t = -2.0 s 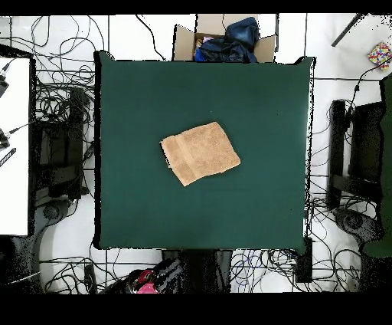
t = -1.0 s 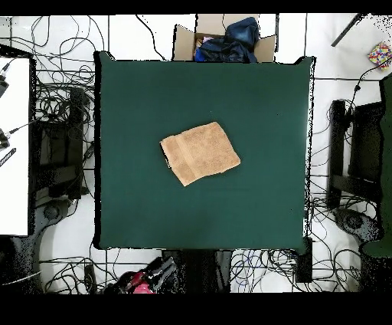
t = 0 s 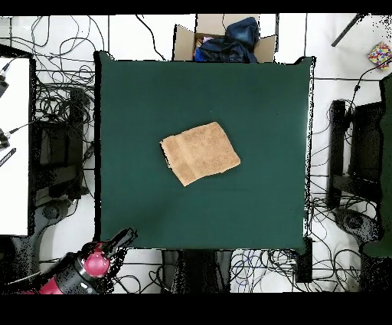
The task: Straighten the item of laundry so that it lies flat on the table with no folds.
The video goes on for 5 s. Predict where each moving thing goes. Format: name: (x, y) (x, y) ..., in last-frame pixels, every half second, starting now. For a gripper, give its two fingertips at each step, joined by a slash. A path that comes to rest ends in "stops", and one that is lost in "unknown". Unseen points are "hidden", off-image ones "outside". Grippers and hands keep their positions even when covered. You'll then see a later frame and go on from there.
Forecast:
gripper: (129, 231)/(127, 234) (127, 220)/(124, 223) (137, 220)/(133, 222) (143, 216)/(142, 218) (151, 207)/(153, 207) (158, 197)/(162, 197) (152, 182)/(157, 182) (145, 173)/(150, 173) (146, 171)/(152, 171) (154, 176)/(158, 175) (161, 176)/(164, 175)

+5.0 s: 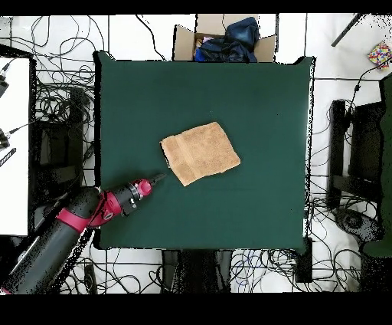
tan towel: (200, 153) (200, 153) (201, 152) (202, 150) (202, 150) (202, 149) (202, 148) (196, 150) (182, 151) (172, 151) (171, 154)
gripper: (161, 176)/(164, 175) (164, 171)/(167, 170) (169, 164)/(172, 163) (170, 160)/(174, 159) (171, 157)/(174, 156) (173, 154)/(173, 154) (172, 153)/(172, 153) (165, 154)/(165, 154) (151, 154)/(151, 154) (138, 153)/(138, 153) (140, 164)/(140, 164)

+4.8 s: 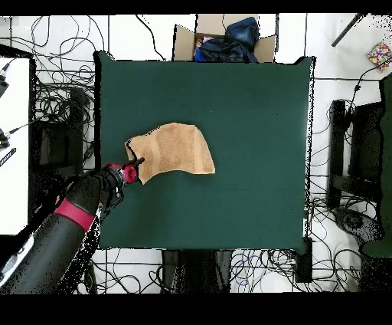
tan towel: (170, 151) (173, 158) (173, 163) (176, 164) (175, 165) (175, 173) (179, 197) (167, 229) (139, 237) (111, 235) (98, 235)
gripper: (138, 158)/(138, 158) (142, 173)/(142, 173) (145, 179)/(145, 179) (151, 182)/(151, 182) (157, 191)/(157, 191) (160, 209)/(160, 209) (155, 233)/(155, 233) (143, 259)/(143, 259) (122, 280)/(122, 280) (89, 278)/(89, 278) (66, 276)/(66, 276)

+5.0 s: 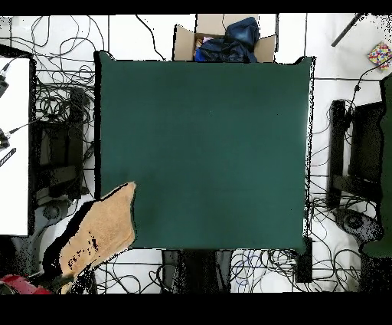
tan towel: (98, 235) (99, 211) (113, 193) (132, 171) (147, 140) (172, 121) (192, 123) (202, 132) (210, 135) (218, 131) (229, 126)
gripper: (64, 276)/(64, 276) (54, 257)/(54, 257) (82, 218)/(82, 218) (111, 182)/(111, 182) (132, 142)/(132, 142) (166, 122)/(166, 122) (193, 125)/(193, 125) (204, 139)/(204, 139) (212, 142)/(212, 142) (221, 138)/(221, 138) (237, 132)/(237, 132)

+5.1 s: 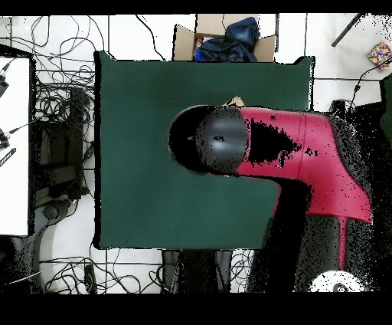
tan towel: (234, 124) (249, 121) (261, 122) (259, 121) (251, 124) (241, 127) (234, 128) (230, 128) (227, 132) (218, 139) (197, 152)
gripper: (240, 132)/(240, 132) (261, 126)/(261, 126) (273, 128)/(273, 128) (272, 126)/(272, 126) (268, 126)/(268, 126) (256, 132)/(256, 132) (244, 138)/(244, 138) (232, 143)/(232, 143) (230, 146)/(230, 146) (221, 154)/(221, 154) (191, 169)/(197, 164)

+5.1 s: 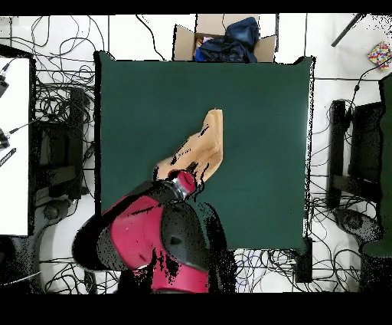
tan towel: (193, 155) (186, 156) stops
gripper: (183, 173)/(193, 166) (163, 186)/(174, 181) (155, 202)/(167, 199) (149, 197)/(159, 195) (133, 169)/(143, 170) (147, 168)/(155, 170) (142, 188)/(145, 190) (139, 211)/(142, 215) (153, 216)/(158, 223) (157, 216)/(163, 225) (150, 222)/(155, 232)

